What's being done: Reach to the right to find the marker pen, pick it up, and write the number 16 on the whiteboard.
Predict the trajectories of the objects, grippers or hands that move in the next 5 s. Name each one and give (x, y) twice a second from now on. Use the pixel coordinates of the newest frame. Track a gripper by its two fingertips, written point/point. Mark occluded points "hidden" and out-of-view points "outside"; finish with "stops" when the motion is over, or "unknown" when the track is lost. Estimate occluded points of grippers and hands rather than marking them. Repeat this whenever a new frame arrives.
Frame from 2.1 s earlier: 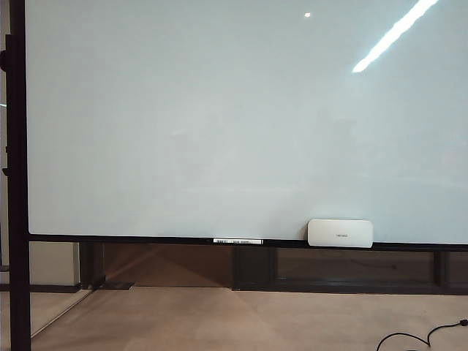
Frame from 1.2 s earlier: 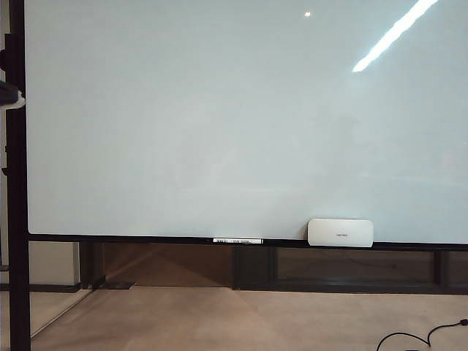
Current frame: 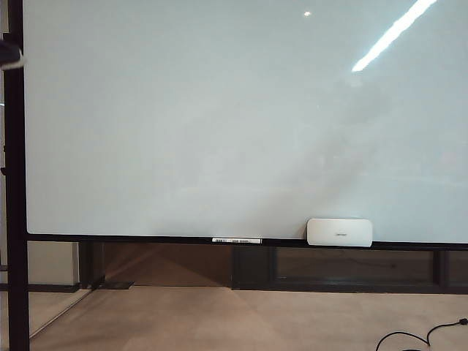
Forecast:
left gripper: (21, 59)/(18, 53) (71, 72)/(68, 67) (139, 93)/(137, 89) (140, 102)/(138, 99) (136, 120)/(134, 117) (133, 123)/(131, 120) stops

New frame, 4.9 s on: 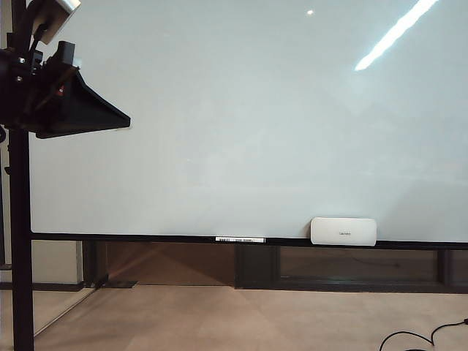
left gripper: (130, 124)/(129, 121) (132, 124)/(130, 121) (134, 124)/(132, 121) (141, 119)/(139, 116) (141, 88)/(139, 84) (136, 57)/(134, 53) outside outside outside outside outside

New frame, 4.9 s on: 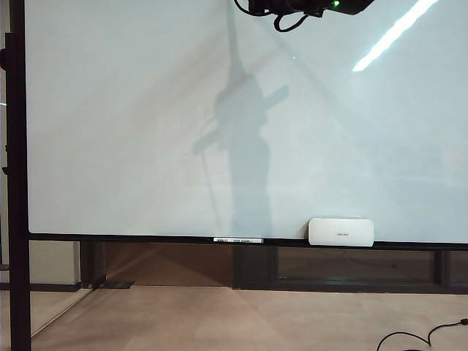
white marker pen: hidden hidden (246, 28) (247, 56) (248, 40) (249, 20) hidden hidden hidden hidden hidden
right gripper: outside (244, 7)/(252, 7) (243, 24)/(252, 23) (243, 54)/(252, 53) (243, 37)/(252, 35) (243, 15)/(252, 13) outside outside outside outside (284, 7)/(293, 6)

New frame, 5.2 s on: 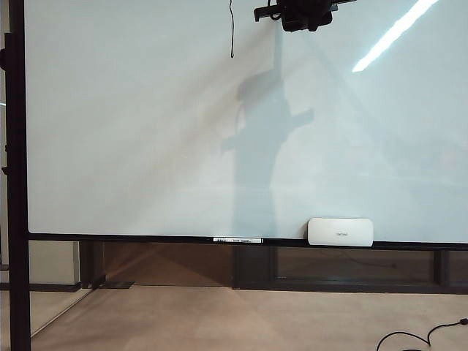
white marker pen: hidden (279, 10) (273, 18) (272, 33) (273, 59) (278, 65) (287, 61) (291, 58) (294, 47) (293, 40) (286, 42)
right gripper: (284, 7)/(293, 6) (277, 12)/(286, 10) (271, 20)/(279, 18) (269, 34)/(278, 32) (270, 59)/(278, 57) (274, 65)/(283, 62) (282, 62)/(291, 59) (287, 59)/(296, 56) (290, 50)/(299, 47) (289, 42)/(297, 39) (282, 44)/(291, 42)

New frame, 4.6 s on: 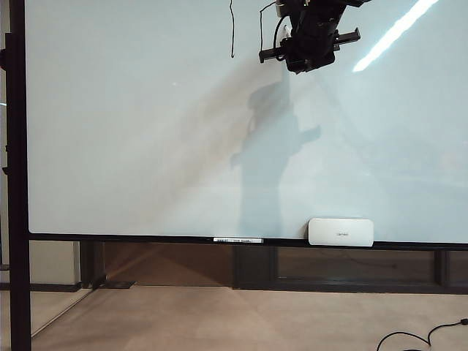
white marker pen: (292, 38) (284, 43) (276, 48) (275, 48) hidden hidden hidden hidden hidden hidden hidden
right gripper: (288, 40)/(297, 37) (280, 46)/(289, 43) (273, 50)/(281, 48) (271, 49)/(280, 47) outside outside outside outside outside outside outside

